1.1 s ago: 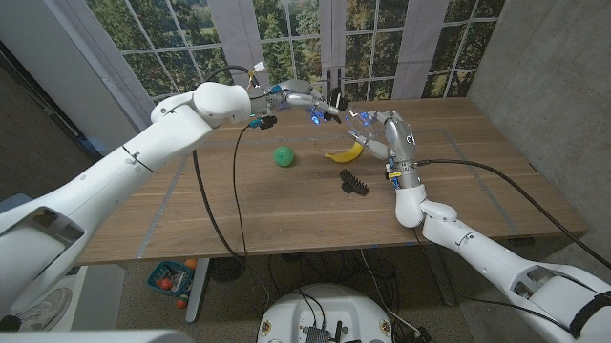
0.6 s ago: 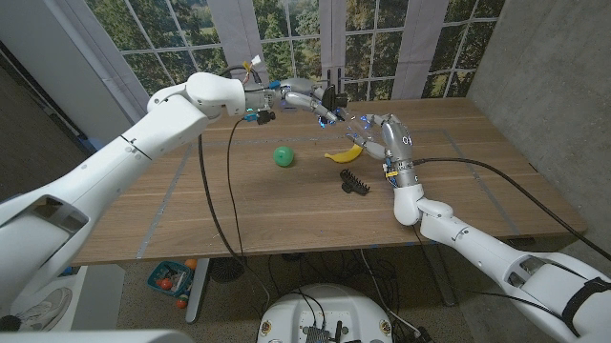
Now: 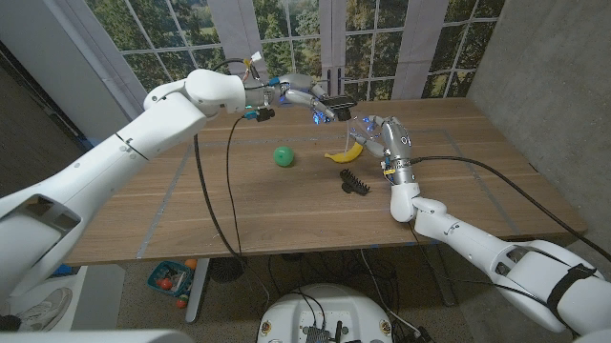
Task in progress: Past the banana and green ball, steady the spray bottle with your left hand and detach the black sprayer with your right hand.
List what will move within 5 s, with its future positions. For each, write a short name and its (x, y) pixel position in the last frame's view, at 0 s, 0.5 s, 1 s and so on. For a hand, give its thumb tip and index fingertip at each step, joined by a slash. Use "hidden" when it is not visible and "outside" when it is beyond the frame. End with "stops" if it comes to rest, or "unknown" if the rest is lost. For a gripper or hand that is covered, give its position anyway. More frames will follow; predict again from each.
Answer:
black sprayer head with tube: (340, 108) (328, 103) (319, 108) (315, 118) (311, 130) (306, 143) (302, 151) (299, 157) (297, 163) (302, 163) (333, 189)
clear plastic spray bottle: (363, 128) (364, 121) (367, 117) (369, 126) (372, 134) (375, 144) (376, 153) (378, 158) stops
left robot hand: (334, 117)/(330, 100) (323, 111)/(320, 96) (312, 115)/(309, 100) (310, 125)/(306, 110) (307, 136)/(303, 120) (299, 147)/(299, 132) (294, 154)/(294, 140) (291, 160)/(291, 146) (289, 167)/(291, 153) (289, 171)/(294, 156) (290, 173)/(293, 156)
right robot hand: (350, 133)/(363, 119) (353, 131)/(368, 117) (355, 127)/(370, 114) (359, 135)/(375, 122) (363, 143)/(379, 130) (366, 151)/(381, 139) (367, 160)/(382, 147) (367, 165)/(383, 153) stops

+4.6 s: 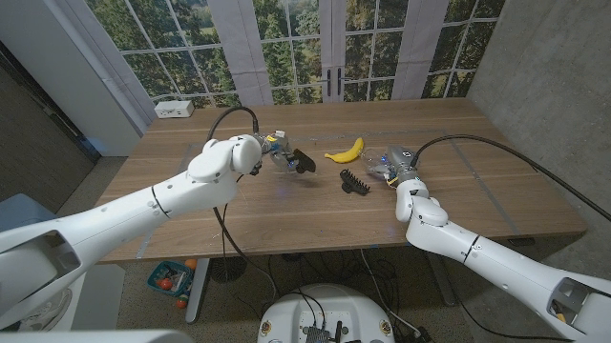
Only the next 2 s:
black sprayer head with tube: (303, 163) (340, 195) (347, 202) stops
left robot hand: (289, 171)/(294, 157) (290, 174)/(293, 156) (294, 171)/(291, 141) (303, 158)/(295, 128) (306, 139)/(297, 117)
right robot hand: (368, 170)/(383, 156) (368, 169)/(382, 153) (368, 165)/(382, 148) (365, 153)/(383, 141) (368, 136)/(377, 132)

